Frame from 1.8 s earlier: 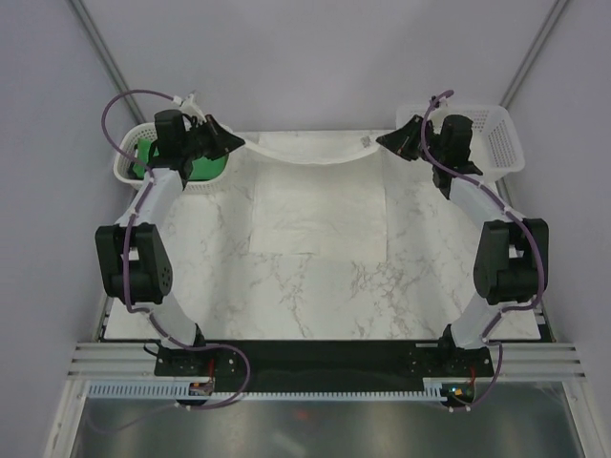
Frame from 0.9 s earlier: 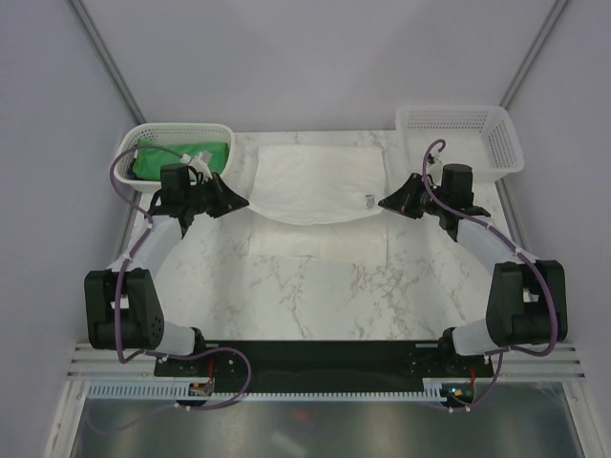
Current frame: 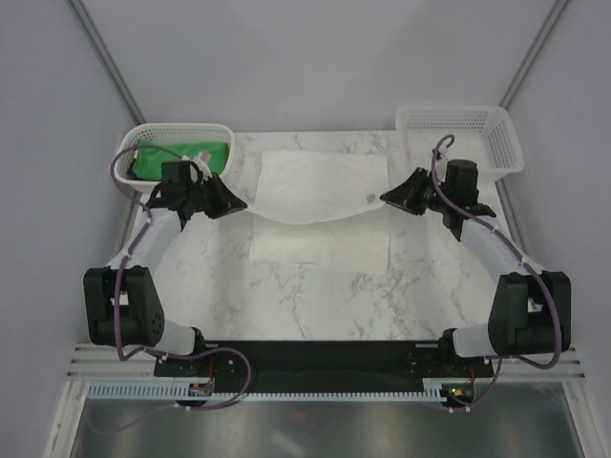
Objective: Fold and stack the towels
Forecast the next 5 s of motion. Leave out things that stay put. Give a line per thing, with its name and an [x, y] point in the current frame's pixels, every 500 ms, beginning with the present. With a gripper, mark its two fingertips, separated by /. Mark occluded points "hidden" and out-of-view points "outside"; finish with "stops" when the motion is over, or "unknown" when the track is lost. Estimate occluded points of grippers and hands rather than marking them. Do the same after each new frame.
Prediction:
white towel: [321, 199] [323, 208] [325, 215] [325, 217] [326, 225] [326, 226] [326, 226] [326, 227] [327, 231] stops
robot's left gripper: [245, 206]/[245, 206] [247, 241]/[247, 241] [244, 255]/[245, 255] [242, 242]/[242, 242] [243, 258]/[243, 258] [230, 250]/[241, 244] [249, 249]/[257, 244] [243, 255]/[258, 249] [256, 268]/[256, 268] [248, 269]/[263, 261] [262, 176]/[276, 171]
robot's right gripper: [383, 199]/[384, 200] [386, 238]/[387, 239] [386, 265]/[387, 266] [382, 252]/[384, 252] [383, 286]/[384, 287] [388, 272]/[396, 279] [384, 262]/[386, 264] [384, 247]/[394, 254] [388, 242]/[400, 249] [369, 246]/[374, 249] [332, 246]/[332, 246]

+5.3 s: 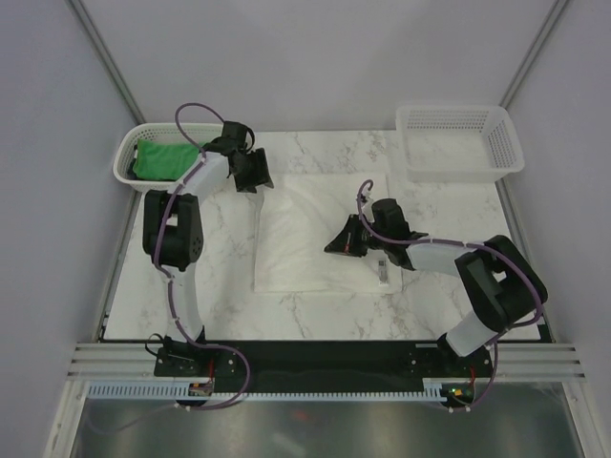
robot's left gripper: [257, 191]/[273, 186] [259, 185]/[271, 182] [264, 177]/[264, 177] [260, 178]/[269, 176] [257, 167]/[271, 165] [259, 167]/[272, 166] [255, 174]/[268, 175] [256, 179]/[268, 180] [258, 176]/[269, 177] [265, 175]/[265, 175] [259, 172]/[259, 172]
robot's right gripper: [326, 250]/[326, 250] [324, 261]/[324, 261] [326, 268]/[326, 268] [326, 267]/[326, 267] [350, 166]/[361, 169] [372, 174]/[385, 175] [379, 173]/[394, 172] [375, 177]/[387, 176] [374, 175]/[385, 173] [381, 171]/[381, 171] [384, 162]/[384, 162]

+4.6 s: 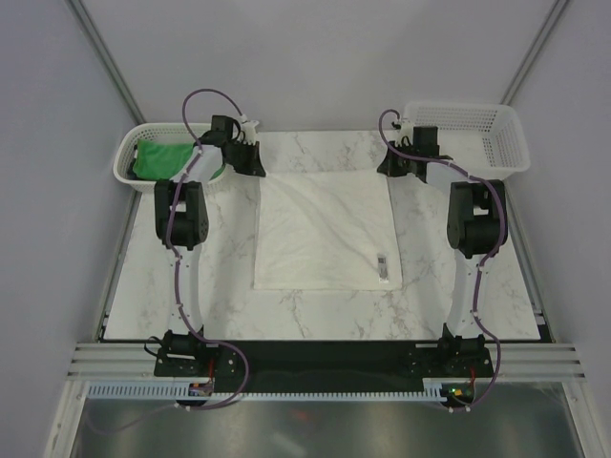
white towel: [327, 232] [327, 222] [326, 219] [326, 219] [326, 219] [326, 219] [326, 219] [327, 223] [329, 237] [331, 250] [334, 243]
robot's left gripper: [265, 175]/[265, 175] [257, 168]/[257, 168] [255, 161]/[262, 161] [254, 163]/[268, 162] [253, 165]/[268, 163] [257, 164]/[266, 162] [268, 162]/[268, 162] [261, 156]/[261, 156] [240, 143]/[240, 143] [208, 181]/[208, 181] [235, 174]/[235, 174]
robot's right gripper: [381, 170]/[381, 170] [384, 157]/[384, 157] [383, 156]/[383, 156] [382, 155]/[382, 155] [381, 155]/[381, 155] [381, 154]/[381, 154] [381, 155]/[381, 155] [391, 142]/[391, 142] [428, 139]/[428, 139] [464, 188]/[464, 188] [425, 165]/[425, 165]

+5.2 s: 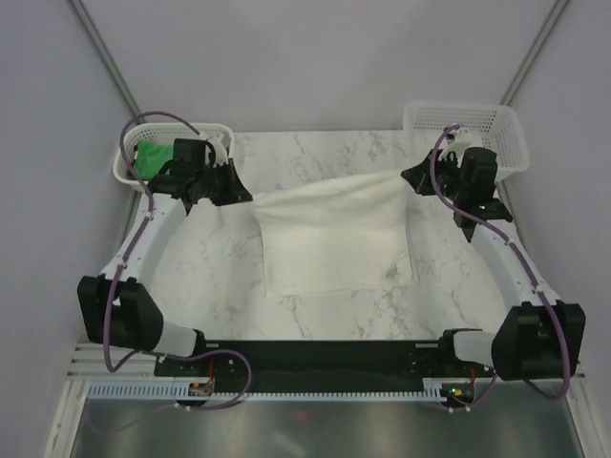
white towel: [335, 235] [331, 220] [327, 211] [327, 221] [329, 231] [329, 235] stops
robot's left gripper: [250, 197]/[250, 197] [256, 151]/[256, 151] [254, 156]/[254, 156] [251, 178]/[251, 178] [255, 213]/[255, 213] [255, 230]/[255, 230] [253, 237]/[254, 237] [247, 241]/[254, 240] [272, 230]/[278, 230] [267, 249]/[273, 248] [266, 248]/[272, 247]
robot's right gripper: [405, 173]/[405, 173] [390, 151]/[390, 151] [388, 155]/[388, 155] [397, 173]/[397, 173] [401, 211]/[401, 211] [405, 238]/[405, 238] [404, 247]/[406, 248] [408, 249]/[421, 256] [400, 216]/[412, 220] [398, 218]/[399, 219] [397, 209]/[397, 209]

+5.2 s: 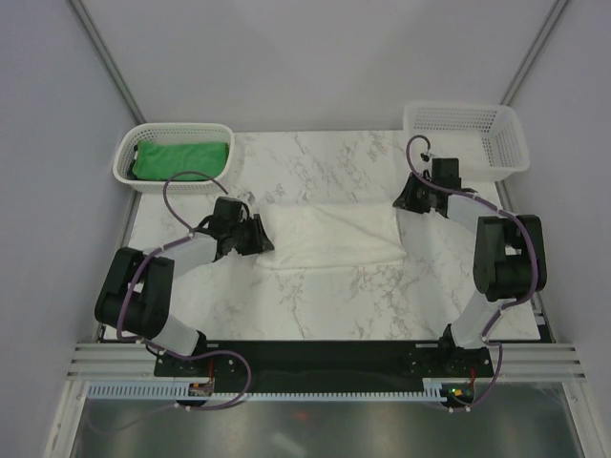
robot's left gripper: [266, 248]/[272, 247] [266, 223]/[276, 221] [271, 225]/[280, 223] [271, 225]/[280, 222] [267, 227]/[276, 224] [268, 216]/[277, 213] [271, 247]/[280, 245] [260, 259]/[270, 255] [268, 205]/[278, 201] [261, 219]/[270, 215] [250, 204]/[268, 196]
robot's right gripper: [395, 205]/[399, 206] [396, 198]/[401, 199] [395, 205]/[400, 206] [396, 206]/[396, 206] [396, 196]/[396, 196] [393, 193]/[403, 196] [391, 217]/[391, 217] [392, 248]/[392, 248] [389, 201]/[389, 201] [390, 207]/[390, 207] [395, 187]/[397, 188]

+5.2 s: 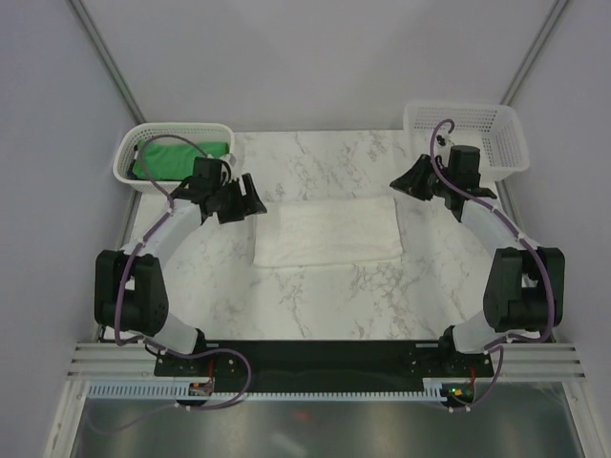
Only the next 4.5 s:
white towel: [328, 233] [328, 233] [328, 233] [329, 231] [327, 222] [309, 200] [275, 175] [249, 162] [235, 156] [218, 151]
robot's left gripper: [244, 217]/[264, 210] [242, 247]/[260, 239] [255, 242]/[267, 237] [268, 237]/[268, 237] [272, 197]/[272, 197] [259, 174]/[259, 174] [225, 146]/[225, 146] [194, 136]/[194, 136] [172, 141]/[172, 141] [155, 140]/[155, 140]
robot's right gripper: [392, 185]/[395, 186] [383, 198]/[386, 199] [382, 199]/[385, 200] [382, 200]/[385, 201] [374, 193]/[393, 202] [375, 185]/[394, 194] [375, 183]/[395, 191] stops

